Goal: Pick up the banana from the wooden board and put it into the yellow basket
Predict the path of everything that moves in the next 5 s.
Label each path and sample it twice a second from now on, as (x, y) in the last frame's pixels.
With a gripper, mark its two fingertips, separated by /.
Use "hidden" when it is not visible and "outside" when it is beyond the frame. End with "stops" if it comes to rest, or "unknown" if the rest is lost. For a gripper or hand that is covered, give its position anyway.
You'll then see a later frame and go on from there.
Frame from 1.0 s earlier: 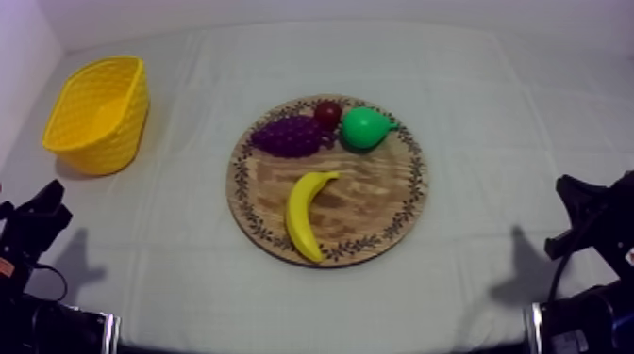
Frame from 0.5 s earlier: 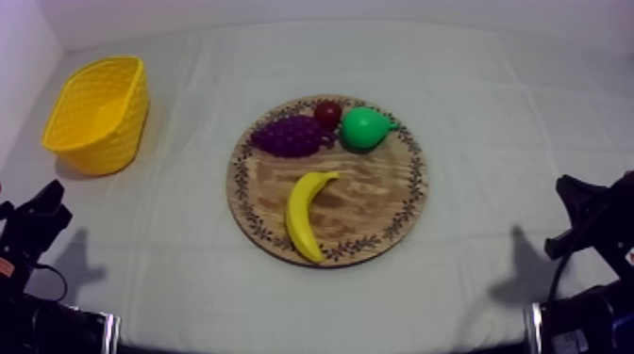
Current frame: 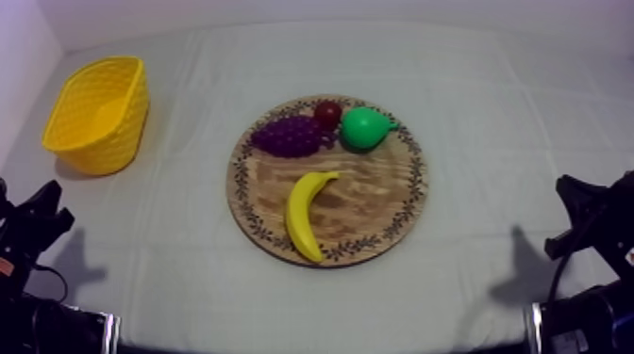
robot's left gripper: (58, 187)/(58, 187) (58, 164)/(59, 164) (42, 59)/(42, 59) (185, 85)/(185, 84) (253, 140)/(253, 140) (249, 167)/(251, 167) (222, 164)/(261, 164) (235, 177)/(274, 183) (234, 188)/(274, 191) (259, 200)/(294, 206) (284, 203)/(316, 209)

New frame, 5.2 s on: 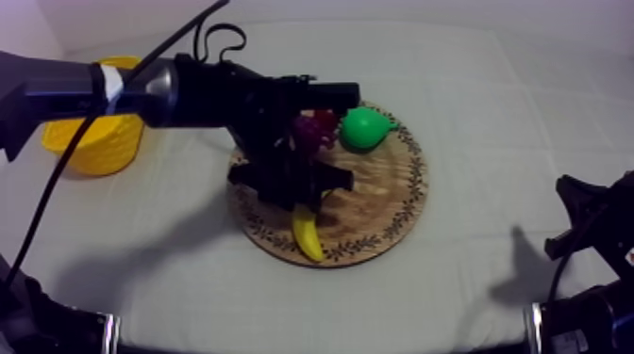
yellow banana: (308, 214) (296, 192) (215, 65) (106, 42) (93, 96) (98, 114) (105, 120) stops
robot's left gripper: (290, 202)/(317, 206) (296, 196)/(320, 201) (185, 57)/(211, 54) (79, 59)/(99, 52) (73, 110)/(91, 103) (88, 120)/(108, 112) (94, 115)/(111, 109) (105, 66)/(106, 66) (67, 168)/(67, 168) (68, 187)/(68, 187) (71, 186)/(71, 186)

